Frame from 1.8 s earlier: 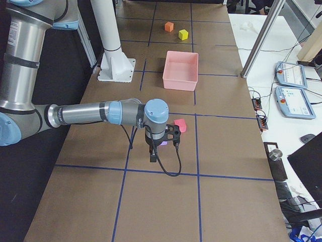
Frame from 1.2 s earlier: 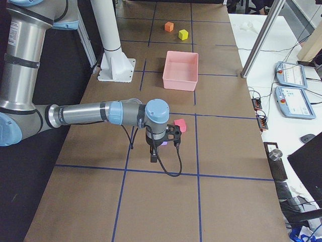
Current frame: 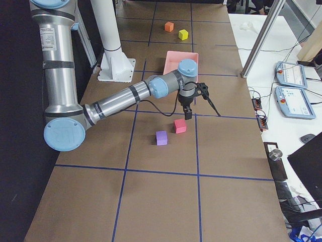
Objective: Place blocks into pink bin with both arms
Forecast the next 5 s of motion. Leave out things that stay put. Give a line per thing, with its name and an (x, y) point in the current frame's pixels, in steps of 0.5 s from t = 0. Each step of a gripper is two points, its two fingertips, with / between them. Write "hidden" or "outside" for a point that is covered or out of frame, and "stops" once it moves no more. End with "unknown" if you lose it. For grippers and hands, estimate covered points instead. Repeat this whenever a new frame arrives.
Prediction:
red block: (180, 126) (180, 126) (180, 126) (180, 127) (183, 112) (187, 97) (190, 82) (185, 73) (182, 73) (185, 75) hidden
robot's left gripper: outside outside outside outside outside outside outside outside outside outside/(183, 1) (188, 8)/(183, 10)
robot's right gripper: (183, 106)/(187, 119) (183, 108)/(186, 120) (180, 116)/(183, 127) (177, 122)/(180, 133) (176, 120)/(179, 130) (180, 106)/(182, 114) (188, 79)/(187, 86) (184, 61)/(182, 67) (183, 55)/(180, 63) (192, 60)/(191, 69) (201, 79)/(204, 90)

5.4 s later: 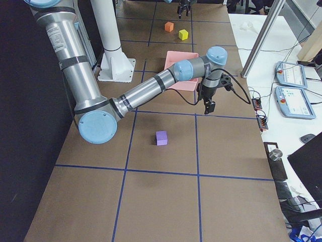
yellow block: (183, 35) (183, 35) (183, 35) (183, 35) (183, 35) (183, 35) (183, 35) (184, 34) (186, 32) (188, 30) (183, 43)
robot's left gripper: (187, 16)/(180, 19) (187, 24)/(180, 27) (187, 29)/(180, 32) (186, 30)/(179, 33) (188, 29)/(181, 33) (188, 29)/(181, 33) (186, 32)/(179, 36) (184, 36)/(179, 39) (186, 34)/(182, 36) (189, 31)/(186, 33) (183, 39)/(180, 43)
robot's right gripper: (199, 101)/(206, 113) (190, 121)/(198, 135) (187, 123)/(195, 137) stops

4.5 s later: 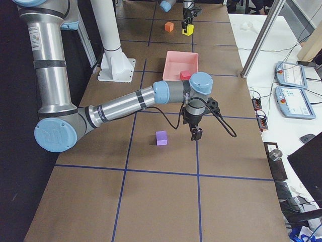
yellow block: (188, 30) (182, 44) (176, 58) (172, 68) (172, 68) (172, 68) (172, 68) (172, 68) hidden hidden hidden
purple block: (162, 138) (162, 138) (162, 138) (162, 138) (162, 138) (162, 138) (162, 138) (163, 135) (167, 122) (172, 109) (173, 97)
robot's left gripper: (189, 31)/(186, 33) (182, 40)/(180, 43) (175, 44)/(172, 50) (174, 44)/(171, 50) (174, 44)/(171, 50) (174, 44)/(171, 51) (174, 44)/(171, 50) (174, 44)/(171, 51) (174, 44)/(171, 51) (174, 44)/(171, 51) (177, 38)/(172, 44)
robot's right gripper: (185, 124)/(193, 139) (185, 123)/(193, 138) (183, 122)/(190, 137) (175, 122)/(180, 136) (163, 124)/(166, 138) (156, 127)/(158, 140) (156, 130)/(158, 143) (158, 133)/(160, 145) (159, 135)/(161, 144) (164, 117)/(166, 125) (176, 80)/(176, 87)

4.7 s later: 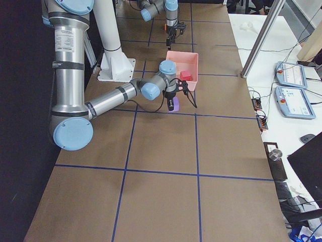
purple block: (174, 104) (173, 93) (171, 82) (172, 78) stops
robot's left gripper: (174, 43)/(170, 49) (180, 33)/(174, 39) (184, 22)/(177, 26) (180, 20)/(174, 24) (176, 19)/(170, 23) (175, 21)/(170, 25) (174, 21)/(170, 26) (173, 22)/(169, 27) (172, 25)/(168, 29) (170, 29)/(167, 31) (172, 28)/(170, 31)
robot's right gripper: (170, 102)/(171, 110) (176, 70)/(176, 76) (174, 60)/(173, 66) (173, 61)/(172, 70) (177, 65)/(178, 74) (178, 67)/(179, 76) (178, 67)/(179, 77) (177, 68)/(179, 78) (177, 69)/(179, 78) (178, 68)/(179, 78) (183, 75)/(186, 86)

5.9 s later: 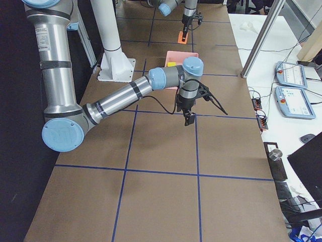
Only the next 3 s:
orange block: (183, 38) (184, 59) (184, 67) stops
robot's left gripper: (184, 37)/(183, 40) (187, 42)/(186, 49) (188, 33)/(186, 39) (194, 12)/(190, 17) outside outside outside
robot's right gripper: (179, 111)/(187, 124) (177, 115)/(184, 128) (172, 121)/(179, 135) (162, 135)/(166, 151) (157, 144)/(159, 160) stops

